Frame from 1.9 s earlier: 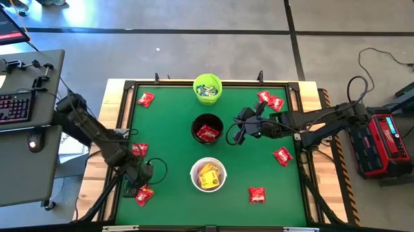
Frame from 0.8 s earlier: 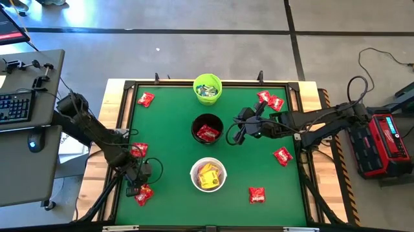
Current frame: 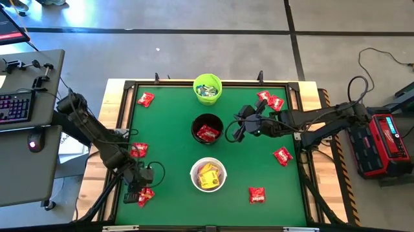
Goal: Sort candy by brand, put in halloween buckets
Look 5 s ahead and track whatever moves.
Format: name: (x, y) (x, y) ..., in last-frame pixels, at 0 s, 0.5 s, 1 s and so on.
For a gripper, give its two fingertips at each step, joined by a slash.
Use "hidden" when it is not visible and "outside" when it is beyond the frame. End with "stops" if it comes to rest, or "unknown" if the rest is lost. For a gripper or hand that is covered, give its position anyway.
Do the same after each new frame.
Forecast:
red Skittles packet: (147, 190) (147, 189) (146, 189) (147, 188) (150, 185) (152, 183) (155, 180) (156, 179) (157, 175) (160, 176) hidden
robot's left gripper: (140, 192)/(140, 192) (141, 185)/(141, 189) (139, 183)/(139, 188) (139, 187)/(139, 187) (143, 192)/(143, 192) (143, 186)/(143, 189) (149, 177)/(150, 185) (151, 176)/(155, 185) (155, 170)/(160, 180) (161, 169)/(164, 181) (163, 174)/(163, 178)

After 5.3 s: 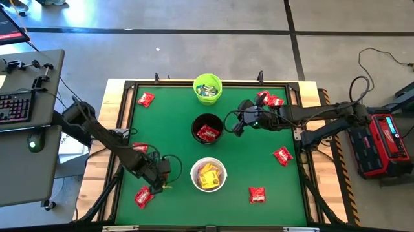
red Skittles packet: hidden hidden (207, 119) (212, 126) (212, 131) stops
robot's left gripper: (163, 175)/(163, 176) (175, 146)/(175, 146) (208, 116)/(209, 117) (213, 126)/(213, 127) (212, 130)/(212, 131) (211, 128)/(213, 132) (207, 116)/(210, 123) (194, 115)/(197, 121) (190, 120)/(193, 125) stops
robot's right gripper: (234, 112)/(234, 112) (234, 112)/(234, 112) (235, 110)/(235, 110) (237, 111)/(237, 111) (237, 111)/(237, 111) (235, 115)/(235, 115) (247, 116)/(247, 116) (243, 124)/(243, 124) (265, 113)/(266, 113) (265, 106)/(270, 103) (269, 109)/(273, 106)

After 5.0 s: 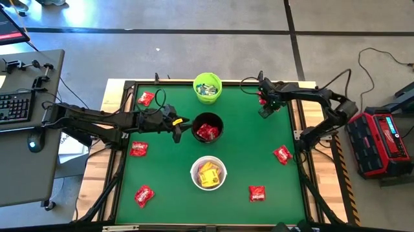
red Skittles packet: (276, 103) (276, 103) (276, 103) (272, 105) (262, 108) (252, 112) (239, 115) (223, 119) (205, 121) (204, 129) (205, 132)
robot's right gripper: (269, 109)/(273, 106) (268, 104)/(271, 101) (269, 104)/(272, 101) (268, 107)/(269, 106) (265, 107)/(266, 107) (255, 109)/(255, 109) (238, 114)/(238, 114) (223, 114)/(223, 114) (204, 116)/(204, 116) (205, 123)/(205, 123) (204, 125)/(206, 124)

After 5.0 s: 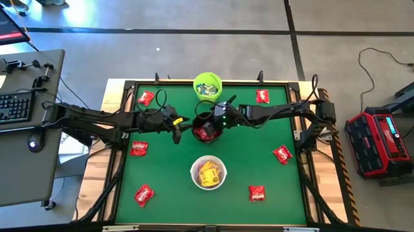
robot's right gripper: (204, 125)/(206, 124) (212, 119)/(215, 116) (238, 147)/(241, 142) (251, 185)/(252, 179) (252, 204)/(256, 193) (255, 200)/(256, 187) (255, 194)/(255, 184) (254, 193)/(254, 187) (252, 194)/(252, 188) (248, 188)/(251, 180) (253, 188)/(253, 179)

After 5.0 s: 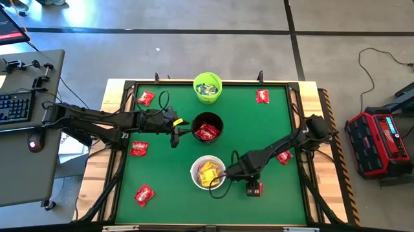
red Skittles packet: (255, 189) (255, 192) (255, 193) (255, 194) (255, 194) (255, 194) (255, 194) hidden hidden hidden (212, 130)
robot's right gripper: (253, 188)/(253, 179) (253, 190)/(253, 186) (250, 189)/(250, 189) (248, 196)/(249, 193) (244, 191)/(248, 184) (246, 193)/(250, 185) (249, 191)/(250, 190) (250, 192)/(250, 192) (236, 181)/(236, 181) (215, 141)/(215, 141) (203, 120)/(203, 120)

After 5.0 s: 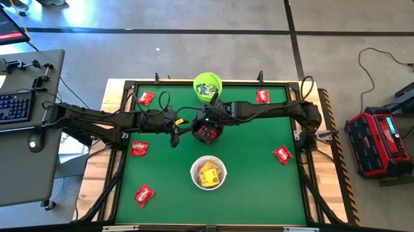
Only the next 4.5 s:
robot's left gripper: (189, 123)/(191, 129) (187, 120)/(189, 126) (176, 114)/(179, 119) (168, 109)/(172, 112) (156, 106)/(160, 109) (149, 101)/(154, 105) (142, 100)/(150, 104) (140, 101)/(147, 106) (143, 101)/(149, 106) (146, 104)/(148, 105)
robot's right gripper: (203, 120)/(203, 120) (202, 123)/(202, 123) (203, 127)/(203, 126) (200, 123)/(203, 117) (202, 109)/(202, 109) (219, 105)/(219, 105) (231, 106)/(231, 106) (231, 107)/(231, 107) (230, 108)/(230, 108) (230, 111)/(230, 111)

